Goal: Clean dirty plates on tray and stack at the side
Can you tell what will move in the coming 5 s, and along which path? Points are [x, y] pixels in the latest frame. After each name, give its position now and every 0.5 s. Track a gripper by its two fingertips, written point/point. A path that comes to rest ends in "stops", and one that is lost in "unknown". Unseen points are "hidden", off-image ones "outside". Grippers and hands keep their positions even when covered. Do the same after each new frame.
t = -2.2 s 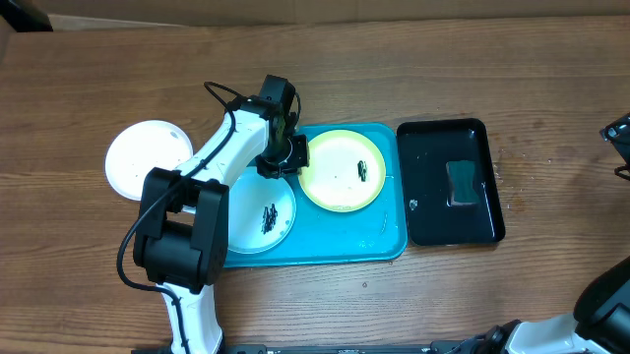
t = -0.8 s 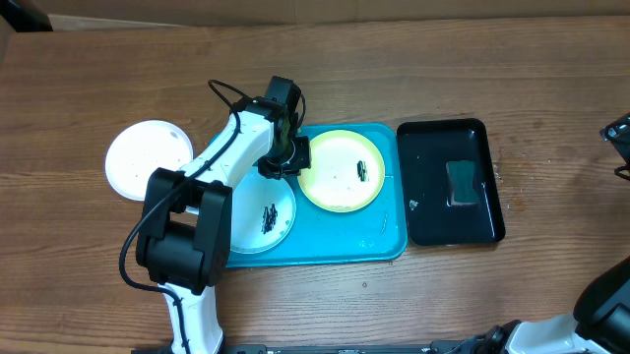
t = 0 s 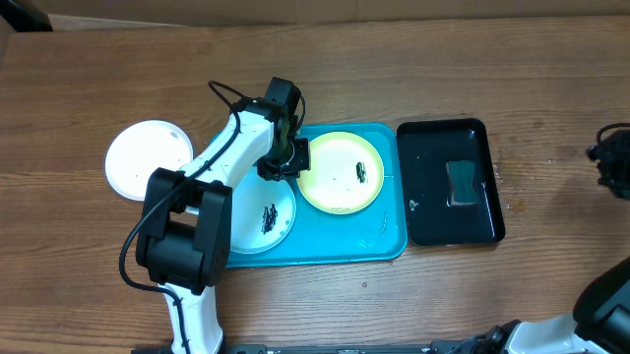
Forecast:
green sponge: [463, 183] [463, 183] [463, 183] [463, 183] [461, 183] [457, 183] [453, 183] [451, 181] [445, 184] [451, 187] [452, 174]
robot's left gripper: [296, 177]/[296, 177] [297, 176]/[297, 176] [298, 175]/[298, 175] [298, 174]/[298, 174] [298, 174]/[298, 174] [299, 172]/[299, 172] [299, 172]/[299, 172] [293, 170]/[306, 168] [300, 169]/[300, 169] stops
robot's right gripper: [590, 161]/[607, 181] [489, 164]/[517, 172] [459, 177]/[486, 177] [455, 194]/[481, 194] [451, 198]/[473, 198] [459, 195]/[460, 195] [449, 197]/[459, 197] [454, 195]/[454, 195] [448, 196]/[448, 196] [459, 205]/[460, 205] [453, 187]/[453, 187]

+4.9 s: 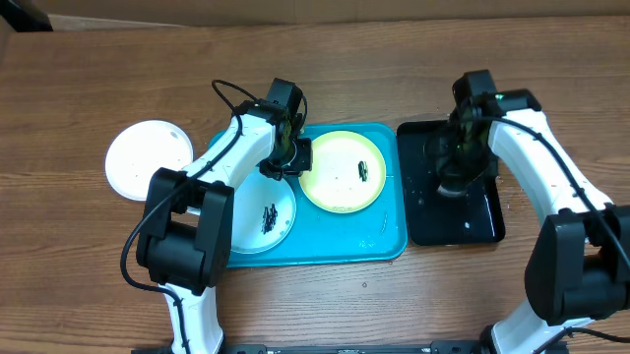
green sponge: [452, 173] [451, 180] [422, 157] [379, 147] [363, 162] [366, 168] [369, 169] [367, 167] [348, 171] [362, 154] [395, 159]
robot's right gripper: [455, 183]/[455, 183] [454, 191]/[454, 191] [430, 157]/[431, 157] [362, 159]/[363, 159] [365, 168]/[365, 168] [374, 177]/[375, 177] [374, 179]/[374, 179] [370, 178]/[371, 178] [344, 187]/[344, 188] [352, 166]/[352, 166] [458, 170]/[458, 170]

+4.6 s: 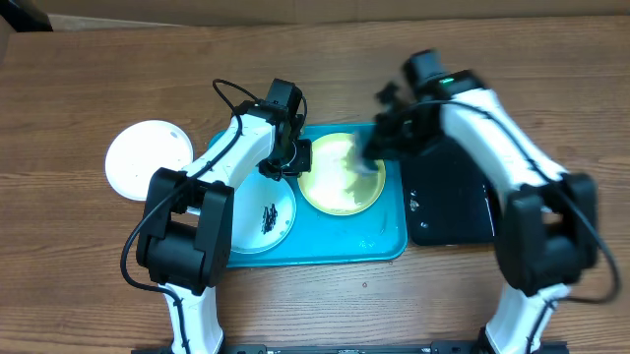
yellow plate: [342, 174] [342, 174] [342, 174] [342, 174] [344, 174] [343, 167] [337, 151] [350, 136] [393, 125] [435, 113] [453, 113]
green sponge: [365, 150] [403, 161] [441, 171] [464, 177] [464, 177] [464, 177] [464, 177] [464, 177] hidden hidden hidden
robot's left gripper: [298, 175]/[298, 175] [298, 175]/[298, 175] [298, 175]/[298, 175] [296, 174]/[301, 173] [302, 173]/[308, 173] [300, 175]/[302, 175] [297, 169]/[297, 169] [296, 120]/[296, 120] [350, 112]/[350, 112] [400, 111]/[400, 111] [443, 108]/[443, 108]
robot's right gripper: [375, 159]/[375, 159] [465, 178]/[465, 178] [457, 187]/[488, 186] [496, 138]/[532, 142] [567, 147]/[618, 170] stops

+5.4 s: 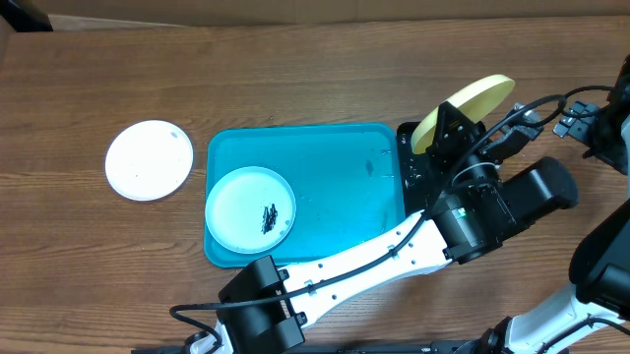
yellow plate: [463, 114] [397, 112] [320, 100] [207, 117] [141, 142] [138, 152] [146, 157] stops
robot's left gripper: [440, 109]/[440, 109] [423, 143]/[423, 143] [307, 111]/[308, 111] [149, 144]/[149, 144] [92, 171]/[92, 171] [102, 182]/[104, 179] [138, 170]/[151, 152] [200, 174]/[213, 167] [224, 202]/[236, 200] [204, 223]/[215, 219] [197, 218]/[208, 214]

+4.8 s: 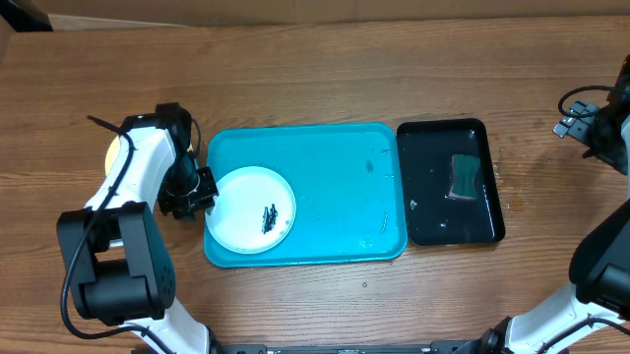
light blue plate: [250, 209] [250, 209] [256, 209] [271, 206] [307, 199] [314, 199] [314, 199] [315, 199] [317, 200] [318, 194] [320, 187]
robot's left gripper: [195, 217]/[207, 213] [204, 223]/[206, 222] [205, 222]/[208, 221] [217, 224]/[217, 224] [264, 210]/[267, 209] [256, 170]/[275, 167] [263, 185]/[275, 184] [268, 187]/[275, 187] [271, 189]/[278, 189] [276, 193]/[277, 193] [276, 191]/[276, 191]

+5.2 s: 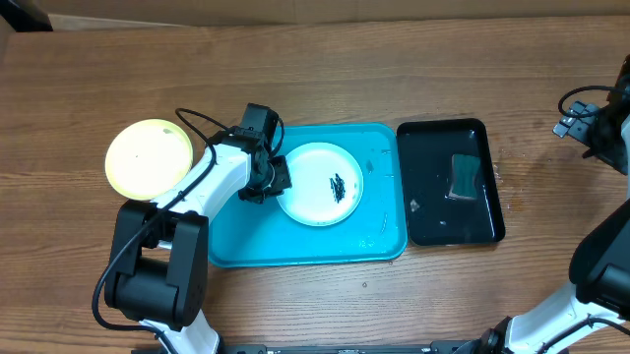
robot's right gripper: [568, 146]/[619, 169] [568, 145]/[619, 169] [568, 145]/[619, 169] [542, 137]/[585, 164] [490, 160]/[519, 179] [452, 181]/[486, 188] [459, 178]/[488, 181] [461, 179]/[485, 182] [464, 188]/[477, 190] [462, 183]/[463, 183] [462, 182]/[462, 183]

